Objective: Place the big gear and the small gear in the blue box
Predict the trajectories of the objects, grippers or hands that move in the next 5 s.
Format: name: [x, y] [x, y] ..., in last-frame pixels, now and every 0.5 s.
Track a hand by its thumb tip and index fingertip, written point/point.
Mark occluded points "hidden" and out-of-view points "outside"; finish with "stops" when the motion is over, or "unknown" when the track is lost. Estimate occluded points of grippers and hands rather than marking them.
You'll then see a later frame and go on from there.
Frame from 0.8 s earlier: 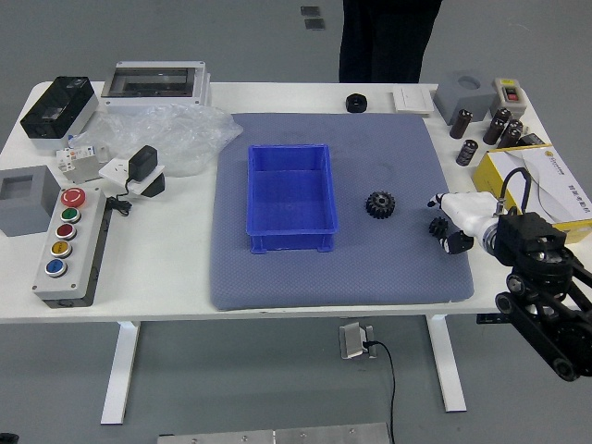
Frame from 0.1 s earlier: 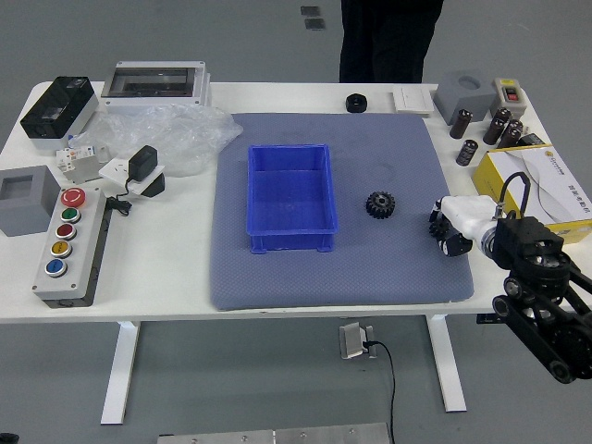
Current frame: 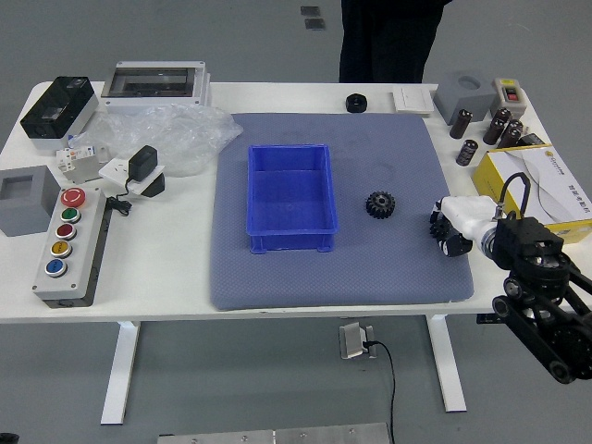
small black gear: [438, 227] [438, 228] [432, 199] [367, 174] [312, 166] [308, 216] [316, 217] stops
white five-fingered robot hand: [441, 243]/[431, 220] [438, 239]/[432, 219] [432, 213]/[427, 191] [368, 189]/[362, 165] [313, 174]/[306, 146] [295, 195]/[290, 149] [335, 192]/[337, 141] [371, 202]/[372, 158] [374, 214]/[376, 174] [371, 215]/[374, 180] [374, 216]/[377, 186]

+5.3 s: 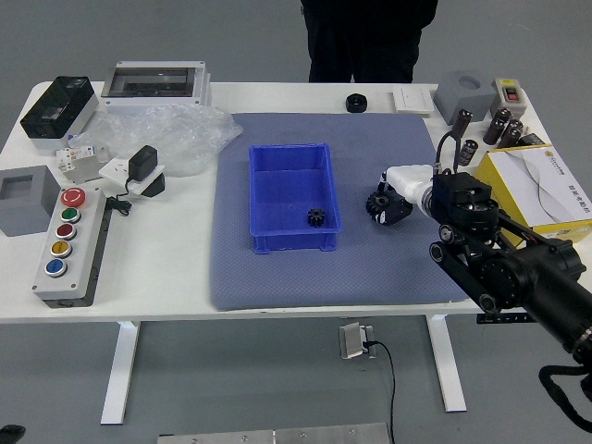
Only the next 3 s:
big black gear: [379, 204] [378, 205] [384, 186] [369, 150] [294, 153] [280, 202] [277, 227]
white five-fingered robot hand: [376, 217]/[379, 190] [376, 217]/[378, 191] [382, 198]/[384, 171] [367, 166]/[369, 135] [294, 171]/[292, 135] [278, 190]/[276, 140] [315, 167]/[326, 108]

